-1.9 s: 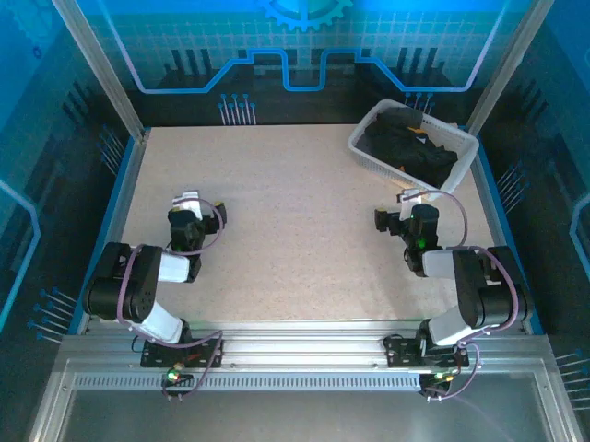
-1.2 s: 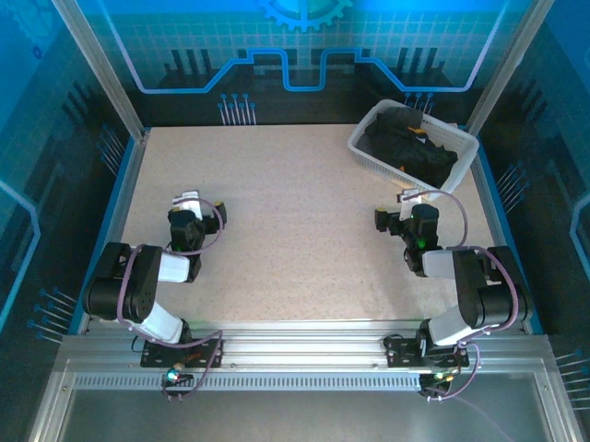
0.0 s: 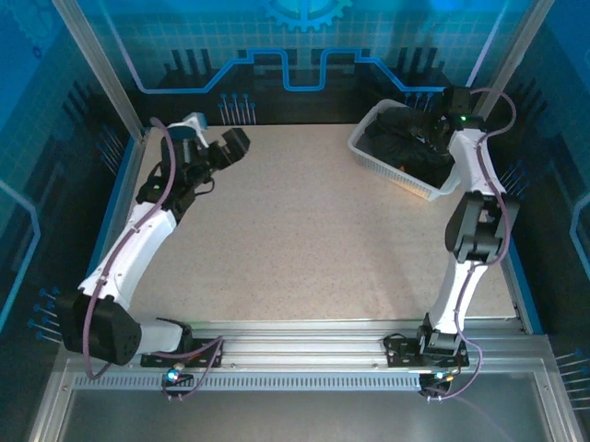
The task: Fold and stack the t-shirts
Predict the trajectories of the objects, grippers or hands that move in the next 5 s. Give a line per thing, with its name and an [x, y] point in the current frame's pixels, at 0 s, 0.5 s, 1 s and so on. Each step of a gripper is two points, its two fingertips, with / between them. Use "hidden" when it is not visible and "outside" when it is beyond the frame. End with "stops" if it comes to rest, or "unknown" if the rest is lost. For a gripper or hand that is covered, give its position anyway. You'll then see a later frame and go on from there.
black t-shirt: [409, 148] [406, 145] [369, 162] [311, 194] [276, 214] [276, 217] [276, 220] [276, 221] [276, 221] [276, 222] [265, 203]
white plastic laundry basket: [413, 149] [413, 149] [413, 149] [413, 149] [414, 149] [416, 148] [418, 148] [426, 147] [439, 147] stops
robot's left gripper: [217, 151]/[243, 136] [238, 173]/[261, 163] [237, 175]/[260, 165] [218, 181]/[244, 168] [189, 195]/[216, 178] [255, 203]/[278, 198] [265, 208]/[287, 208] [266, 204]/[288, 204] [278, 202]/[296, 202] [285, 202]/[285, 202] [234, 151]/[234, 151]
robot's right gripper: [416, 130]/[438, 148] [416, 145]/[416, 146] [409, 56]/[410, 58] [313, 66]/[315, 66] [290, 192]/[312, 191] [337, 220]/[354, 225] [333, 176]/[346, 180] [367, 162]/[376, 166] [344, 181]/[358, 187] [335, 215]/[341, 217] [348, 177]/[349, 177]

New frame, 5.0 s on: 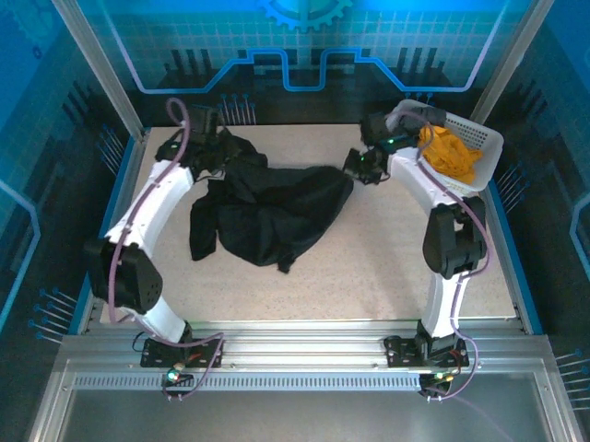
black t-shirt: [265, 203] [265, 180] [265, 158] [267, 177] [266, 191] [263, 201] [260, 212] [262, 214] [272, 210] [277, 208] [277, 208]
robot's left gripper: [232, 151]/[233, 150] [168, 109]/[168, 109] [120, 93]/[120, 93] [153, 64]/[153, 64] [186, 144]/[195, 129] [206, 207]/[215, 195] [212, 213]/[222, 200] [212, 214]/[222, 201] [193, 239]/[202, 228] [187, 261]/[195, 251] [198, 263]/[205, 256]
robot's right gripper: [349, 175]/[349, 176] [367, 121]/[368, 121] [408, 115]/[408, 115] [386, 81]/[387, 82] [363, 161]/[379, 167] [360, 258]/[375, 265] [352, 282]/[365, 292] [360, 275]/[361, 276] [399, 226]/[400, 227] [400, 232]/[400, 232] [400, 232]/[400, 232]

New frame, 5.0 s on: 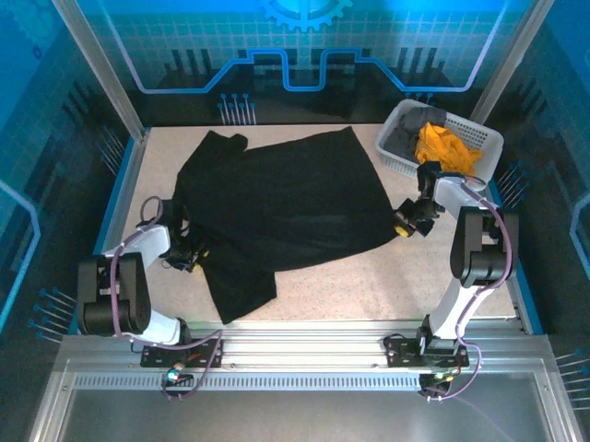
black t-shirt: [277, 208] [277, 199] [264, 134] [260, 163] [250, 136] [253, 113] [275, 184] [278, 202] [278, 202] [274, 206] [269, 213]
robot's left gripper: [198, 263]/[205, 255] [196, 214]/[196, 214] [130, 109]/[130, 109] [55, 57]/[55, 57] [128, 72]/[128, 72] [99, 83]/[98, 79] [186, 258]/[192, 239] [210, 282]/[218, 267] [241, 289]/[247, 280] [221, 282]/[222, 281] [186, 300]/[186, 300]
robot's right gripper: [400, 232]/[400, 232] [392, 216]/[392, 217] [408, 113]/[408, 114] [454, 80]/[455, 81] [382, 68]/[382, 69] [403, 87]/[404, 88] [383, 200]/[396, 210] [375, 229]/[387, 235] [383, 244]/[395, 251] [396, 253]/[406, 261] [392, 263]/[399, 270]

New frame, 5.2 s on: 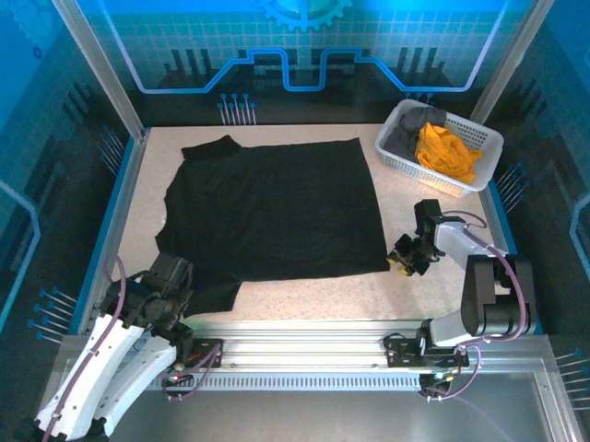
black t-shirt: [267, 216] [267, 217] [268, 217] [269, 219] [272, 222] [274, 223] [275, 216] [277, 207] stops
robot's left gripper: [178, 304]/[179, 304] [178, 304]/[178, 304] [177, 304]/[177, 303] [176, 302]/[176, 301] [176, 300]/[176, 300] [177, 298]/[178, 297] [184, 251]/[184, 250] [182, 216]/[182, 216] [177, 212]/[177, 212] [172, 214]/[172, 214] [173, 213]/[180, 205]
robot's right gripper: [392, 262]/[398, 268] [382, 267]/[390, 275] [385, 269]/[386, 269] [400, 270]/[405, 274] [389, 278]/[398, 286] [391, 278]/[392, 279] [387, 244]/[388, 244] [380, 224]/[380, 224] [380, 219]/[380, 219] [383, 215]/[383, 215] [377, 208]/[383, 212]

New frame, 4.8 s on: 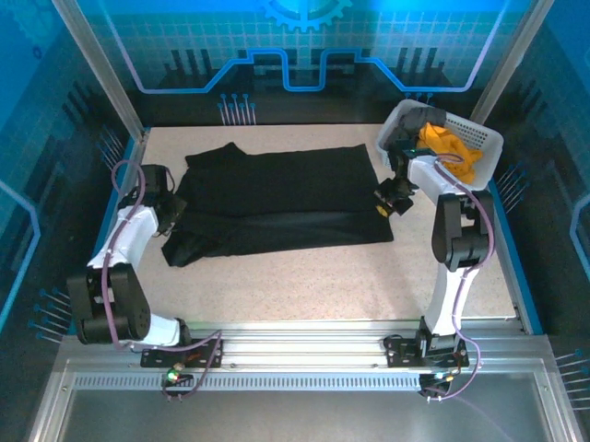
black t-shirt: [276, 203] [276, 202] [276, 202] [278, 203] [288, 211] [297, 221] [301, 229] stops
robot's left gripper: [173, 215]/[173, 215] [162, 212]/[175, 198] [166, 264]/[174, 247] [173, 262]/[175, 259] [170, 248]/[170, 248] [192, 278]/[192, 278] [182, 278]/[185, 261] [242, 275]/[248, 257] [250, 259]/[251, 257] [268, 226]/[268, 226] [260, 229]/[274, 223]
robot's right gripper: [383, 212]/[383, 213] [384, 200]/[397, 211] [381, 233]/[396, 245] [384, 237]/[392, 243] [394, 237]/[395, 237] [420, 262]/[421, 262] [406, 230]/[422, 242] [316, 221]/[332, 226] [314, 223]/[329, 228] [322, 219]/[335, 225] [325, 220]/[338, 227]

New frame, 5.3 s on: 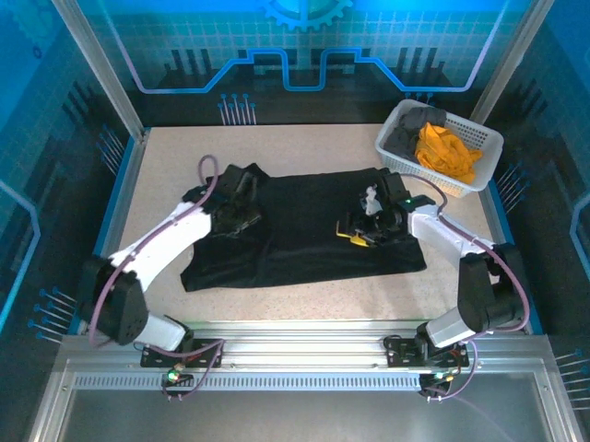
black t-shirt: [301, 229] [289, 235] [277, 242] [272, 244] stops
robot's left gripper: [243, 224]/[253, 218] [225, 259]/[229, 252] [199, 268]/[202, 260] [180, 218]/[189, 200] [170, 192]/[182, 177] [180, 199]/[189, 190] [193, 180]/[193, 180] [202, 151]/[202, 151] [204, 154]/[204, 154] [203, 155]/[203, 155] [192, 162]/[193, 162]
robot's right gripper: [338, 232]/[351, 239] [356, 252]/[363, 255] [332, 273]/[342, 274] [320, 240]/[334, 241] [332, 183]/[346, 187] [333, 181]/[346, 187] [349, 188]/[362, 194] [362, 176]/[373, 182] [363, 174]/[375, 179] [366, 153]/[378, 157] [363, 159]/[378, 162]

